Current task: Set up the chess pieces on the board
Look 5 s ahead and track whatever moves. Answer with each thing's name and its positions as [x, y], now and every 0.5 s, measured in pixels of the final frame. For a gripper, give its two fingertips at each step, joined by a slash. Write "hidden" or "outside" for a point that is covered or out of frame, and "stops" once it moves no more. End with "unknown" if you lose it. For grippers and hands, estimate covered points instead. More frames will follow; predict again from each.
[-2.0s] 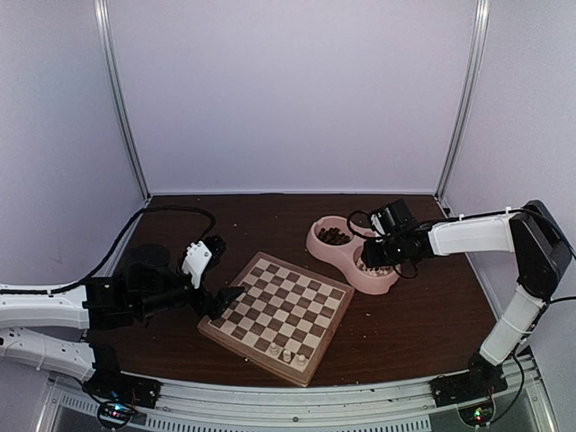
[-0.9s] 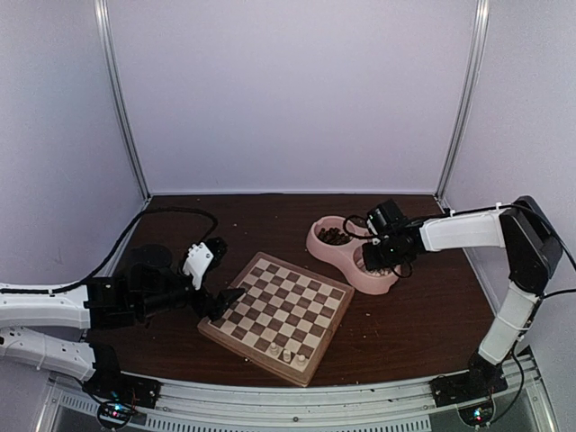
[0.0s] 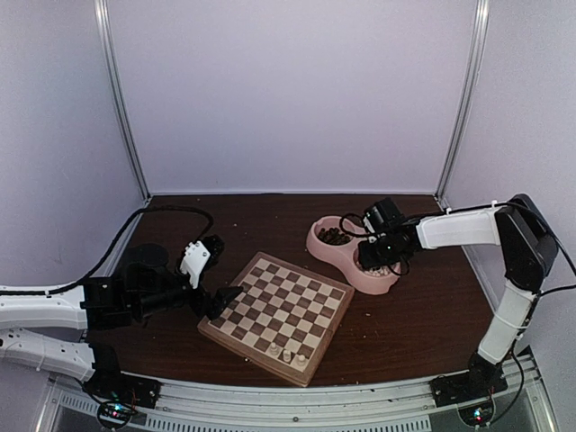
white chess piece: hidden hidden hidden hidden hidden hidden [367, 266] [327, 293] hidden hidden hidden
robot's right gripper: [359, 260]/[373, 258] [360, 262]/[372, 260] [370, 255]/[374, 254] [365, 256]/[375, 254] [366, 260]/[371, 259] [365, 256]/[368, 255] [365, 249]/[368, 248] [318, 273]/[320, 271] [289, 300]/[292, 297] [292, 307]/[294, 302] [292, 313]/[296, 306]

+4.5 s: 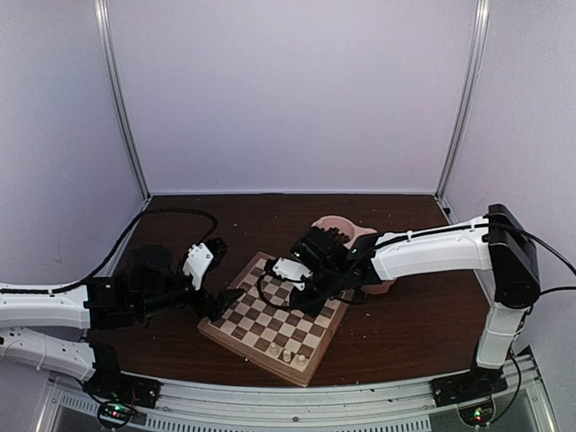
robot's left gripper: [219, 263]/[242, 291] [219, 263]/[242, 290] [219, 263]/[242, 291] [218, 263]/[242, 291] [218, 263]/[242, 291] [218, 263]/[242, 291] [217, 262]/[241, 290] [216, 260]/[240, 288] [218, 264]/[242, 291] [217, 261]/[241, 289] [227, 272]/[248, 303]
robot's right gripper: [291, 306]/[294, 302] [292, 313]/[295, 307] [291, 314]/[297, 304] [294, 313]/[299, 304] [294, 312]/[301, 299] [298, 296]/[306, 285] [322, 298]/[335, 282] [306, 314]/[315, 301] [304, 315]/[310, 306] [305, 319]/[308, 314] [304, 315]/[307, 311]

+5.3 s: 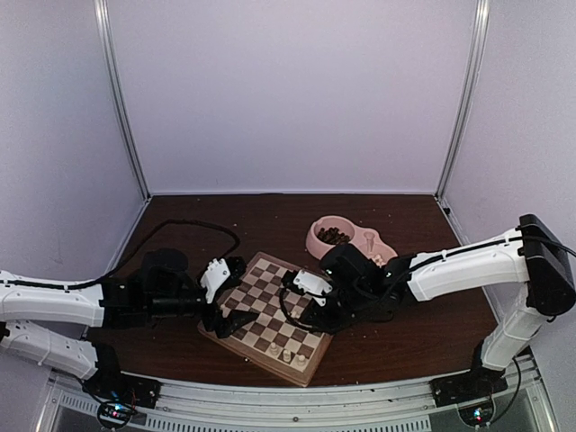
white chess piece: [297, 314] hidden hidden [297, 311] hidden [331, 318] [332, 319] [333, 320] hidden hidden hidden
robot's left gripper: [242, 284]/[257, 317] [264, 305]/[270, 338] [273, 304]/[280, 330] [250, 280]/[264, 304] [243, 274]/[259, 298] stops
robot's right gripper: [301, 320]/[303, 317] [294, 326]/[296, 323] [296, 326]/[298, 321] [303, 313]/[305, 310] [324, 316]/[326, 314] [331, 317]/[333, 313] [327, 314]/[331, 306] [334, 313]/[343, 301] [325, 313]/[332, 304] [327, 317]/[332, 310] [326, 320]/[332, 312]

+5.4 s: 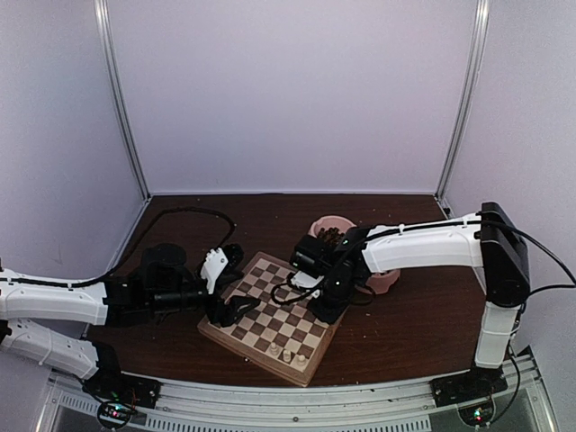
white chess piece: hidden [327, 290] [296, 264] [273, 276] [268, 277] [268, 279] [265, 287] [264, 282] [262, 268] [251, 259] [237, 260]
robot's left gripper: [243, 276]/[259, 302] [249, 279]/[264, 305] [257, 284]/[271, 309] [262, 280]/[274, 304] [259, 277]/[265, 297] [266, 289]/[268, 306] [265, 288]/[267, 302] [255, 282]/[259, 297] [238, 268]/[249, 290] [220, 263]/[237, 286] [209, 258]/[227, 281]
robot's right gripper: [322, 317]/[326, 314] [305, 274]/[309, 271] [288, 255]/[292, 254] [272, 270]/[274, 269] [267, 271]/[269, 269] [268, 274]/[269, 271] [264, 283]/[265, 279] [263, 275]/[265, 273] [266, 261]/[268, 260] [250, 246]/[253, 246] [240, 254]/[243, 254]

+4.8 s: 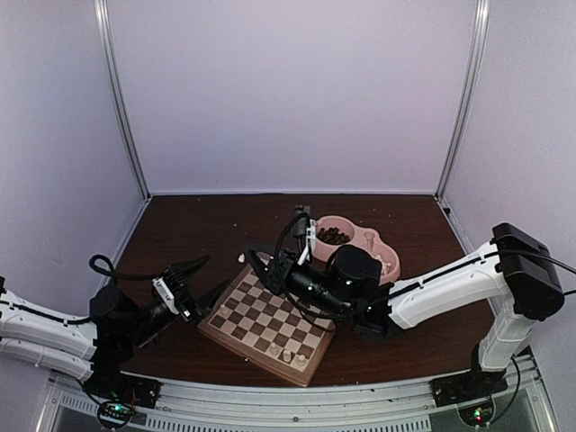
white chess piece: [243, 257] [231, 265] [221, 272] [218, 274] [217, 273] [219, 273] hidden hidden hidden hidden hidden
robot's left gripper: [211, 256]/[228, 279] [211, 260]/[228, 283] [215, 264]/[227, 281] [214, 266]/[223, 279] [215, 269]/[219, 274] [217, 272]/[220, 276] [232, 264]/[234, 268] [240, 288]/[242, 292] [241, 293]/[243, 297] [236, 295]/[238, 298] [231, 310]/[233, 313]
robot's right gripper: [244, 248]/[247, 248] [236, 263]/[240, 263] [222, 260]/[225, 260] [219, 267]/[222, 267] [218, 266]/[221, 266] [227, 261]/[243, 259] [284, 237]/[308, 228] [325, 250]/[348, 238] [353, 251]/[375, 242] [355, 247]/[379, 239] [358, 244]/[382, 236]

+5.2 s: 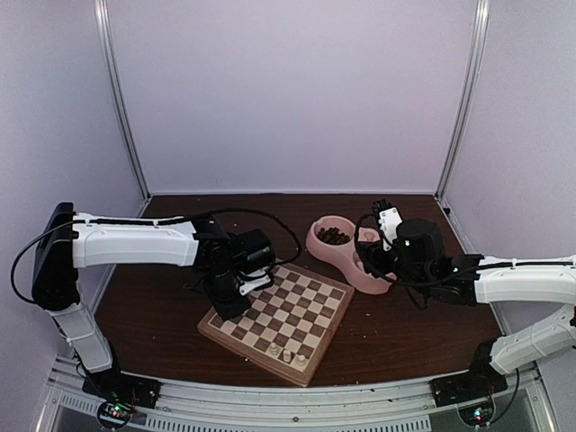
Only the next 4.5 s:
robot's left gripper: [230, 310]/[232, 313] [234, 311]/[235, 314] [232, 313]/[234, 316] [231, 312]/[235, 319] [230, 309]/[236, 319] [234, 269]/[250, 288] [201, 252]/[233, 274] [204, 251]/[237, 267] [199, 243]/[232, 256] [188, 245]/[222, 254]
robot's right gripper: [358, 244]/[382, 236] [358, 244]/[381, 235] [357, 244]/[381, 235] [356, 244]/[380, 235] [356, 244]/[380, 235] [355, 245]/[382, 236] [370, 241]/[402, 236] [371, 234]/[404, 233] [367, 245]/[385, 243] [368, 261]/[384, 258]

